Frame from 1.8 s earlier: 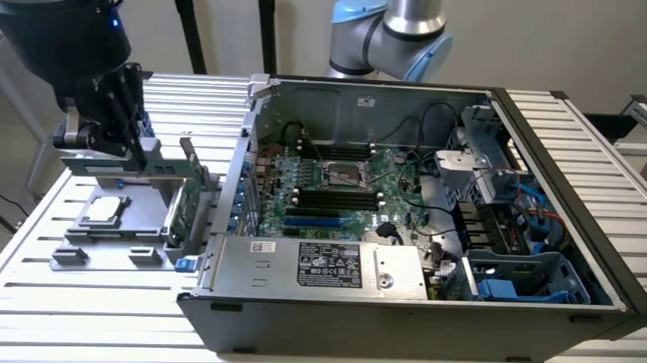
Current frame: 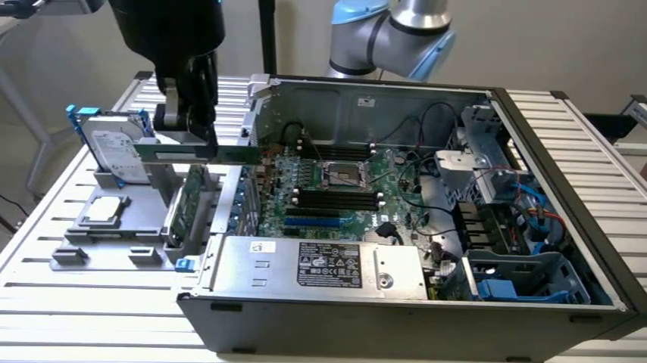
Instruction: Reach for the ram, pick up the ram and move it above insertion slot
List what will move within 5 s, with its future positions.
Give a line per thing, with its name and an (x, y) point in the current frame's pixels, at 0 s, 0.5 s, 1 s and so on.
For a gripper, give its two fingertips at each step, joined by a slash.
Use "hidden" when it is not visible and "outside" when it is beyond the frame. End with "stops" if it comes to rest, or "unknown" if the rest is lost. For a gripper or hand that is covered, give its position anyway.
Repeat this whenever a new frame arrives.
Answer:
green RAM module: (198, 154) (220, 154) (241, 152) (263, 150) (278, 145) (293, 141) (308, 136) (324, 131) (332, 126) (336, 122) (339, 117)
gripper: (213, 152)/(213, 154) (235, 152)/(235, 154) (257, 150)/(257, 153) (278, 149)/(278, 151) (298, 145)/(298, 148) (315, 142)/(315, 144) (329, 137)/(329, 139) (340, 132)/(340, 134) (346, 124)/(347, 126) (350, 117)/(351, 119) (354, 113)/(354, 115)

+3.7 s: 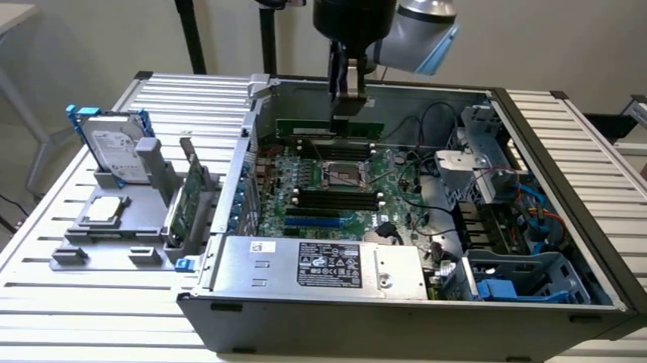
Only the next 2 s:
green RAM module: (330, 129) (333, 125) (337, 120) (341, 115) (345, 111)
gripper: (343, 129)/(343, 131) (348, 121)/(349, 123) (352, 115)/(352, 117) (355, 112)/(355, 114) (356, 110)/(357, 111)

